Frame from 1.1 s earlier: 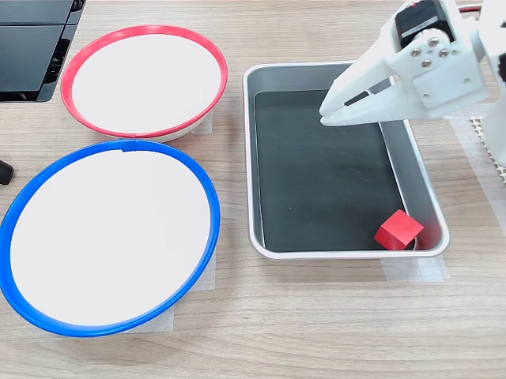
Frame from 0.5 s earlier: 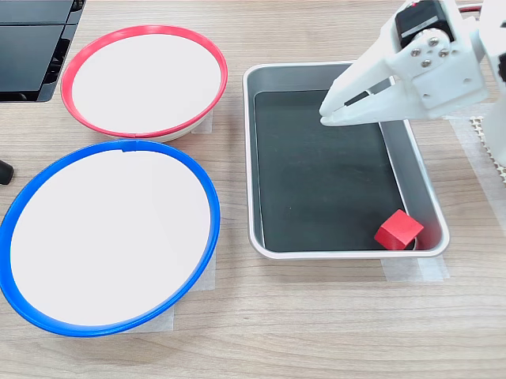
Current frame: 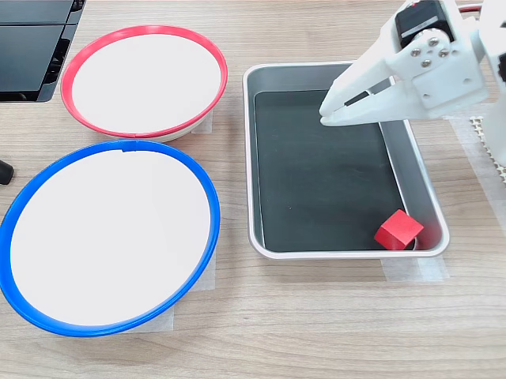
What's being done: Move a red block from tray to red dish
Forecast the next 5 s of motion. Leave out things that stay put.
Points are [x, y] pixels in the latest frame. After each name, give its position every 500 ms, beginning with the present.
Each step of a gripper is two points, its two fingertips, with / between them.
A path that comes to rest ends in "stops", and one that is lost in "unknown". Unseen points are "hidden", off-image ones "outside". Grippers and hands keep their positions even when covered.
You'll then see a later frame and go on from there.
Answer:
red block: [398, 230] [398, 230] [398, 230] [398, 230] [395, 217] [312, 147] [151, 58] [133, 114] [138, 110] stops
white robot gripper: [321, 113]/[322, 122] [349, 138]/[352, 144] [370, 182]/[376, 175] [380, 228]/[391, 207] [386, 233]/[398, 207] [307, 162]/[324, 143] [137, 58]/[174, 49] [122, 73]/[163, 71] [220, 37]/[220, 50] [307, 101]/[308, 110] [321, 103]/[322, 111]

